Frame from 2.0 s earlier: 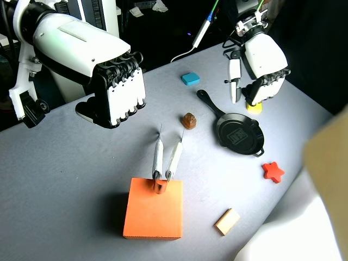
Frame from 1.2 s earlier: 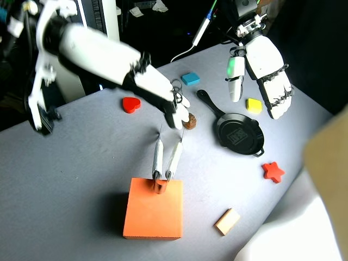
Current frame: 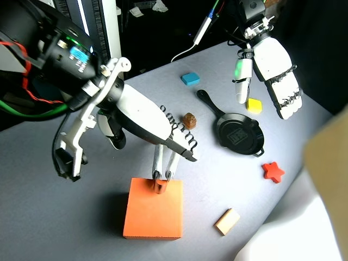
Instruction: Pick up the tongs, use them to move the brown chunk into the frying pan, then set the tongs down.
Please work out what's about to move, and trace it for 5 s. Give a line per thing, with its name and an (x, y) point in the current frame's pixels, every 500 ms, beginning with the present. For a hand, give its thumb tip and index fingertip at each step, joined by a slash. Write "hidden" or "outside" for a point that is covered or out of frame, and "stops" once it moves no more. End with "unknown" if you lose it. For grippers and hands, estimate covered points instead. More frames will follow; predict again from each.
white-handled metal tongs: (167, 157) (167, 157) (167, 157) (167, 157) (167, 157) (167, 157) (167, 157) (163, 156) (163, 154) (163, 150) (156, 140)
orange box: (154, 209) (154, 209) (154, 209) (154, 209) (154, 209) (154, 209) (154, 209) (152, 210) (150, 210) (148, 210) (143, 209)
left robot hand: (120, 146)/(191, 151) (130, 152)/(198, 160) (139, 153)/(200, 169) (146, 153)/(204, 169) (146, 156)/(202, 171) (147, 158)/(201, 171) (146, 159)/(200, 172) (146, 161)/(187, 166) (147, 161)/(182, 164) (150, 158)/(183, 162) (146, 142)/(175, 153)

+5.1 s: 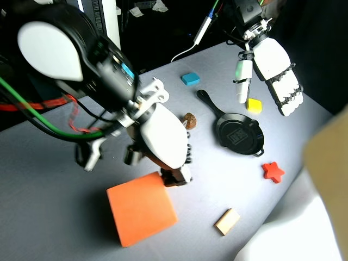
white-handled metal tongs: (154, 137) (165, 123) (167, 116) (163, 114) (163, 114) (163, 113) (163, 113) (163, 115) (164, 117) (165, 118) (165, 119)
left robot hand: (145, 139)/(172, 151) (156, 121)/(182, 139) (158, 113)/(179, 133) (155, 112)/(175, 130) (154, 111)/(173, 129) (155, 111)/(174, 128) (156, 111)/(174, 128) (155, 113)/(173, 130) (156, 115)/(174, 132) stops

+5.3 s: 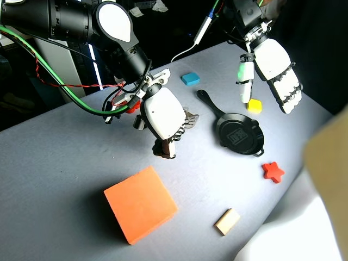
robot's right hand: (157, 132) (150, 138) (151, 137) (150, 138) (149, 139) (152, 140) (153, 139) (150, 141) (151, 142) (155, 138) (157, 129)

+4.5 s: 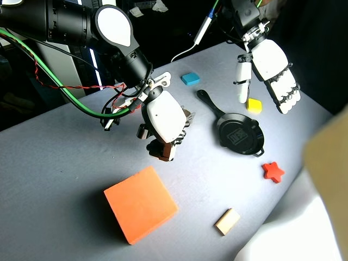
white-handled metal tongs: (166, 123) (167, 122) (167, 121) (186, 122) (220, 129) (223, 133) (222, 135) (224, 134) (203, 132) (182, 131) (165, 131)
brown chunk: (184, 117) (191, 123) (190, 122) (213, 123) (242, 128) (240, 131) hidden hidden hidden hidden (237, 136)
left robot hand: (160, 121)/(169, 135) (163, 117)/(166, 133) (163, 116)/(167, 132) (182, 116)/(186, 134) (216, 125)/(222, 142) (219, 130)/(227, 147) (216, 131)/(231, 150) (217, 128)/(235, 148) (196, 128)/(216, 146) (175, 127)/(197, 144) (157, 126)/(183, 141)
right robot hand: (243, 102)/(283, 113) (242, 102)/(283, 113) (241, 102)/(282, 113) (245, 103)/(286, 113) (259, 102)/(299, 109) (263, 101)/(304, 108) (262, 101)/(303, 108) (260, 101)/(301, 109) (246, 102)/(287, 113) (232, 103)/(273, 117) (221, 104)/(262, 120)

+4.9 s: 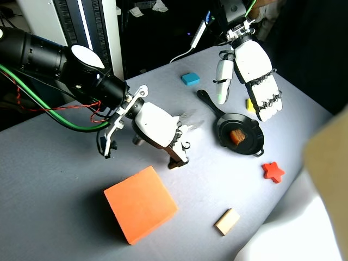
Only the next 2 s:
white-handled metal tongs: (166, 130) (160, 137) (156, 133) (155, 131) (155, 130)
left robot hand: (158, 126)/(182, 142) (153, 124)/(189, 137) (141, 114)/(182, 129) (115, 112)/(143, 126) (99, 110)/(120, 125)
right robot hand: (221, 104)/(262, 120) (221, 104)/(261, 120) (221, 103)/(262, 120) (218, 101)/(241, 107) (216, 100)/(228, 99)

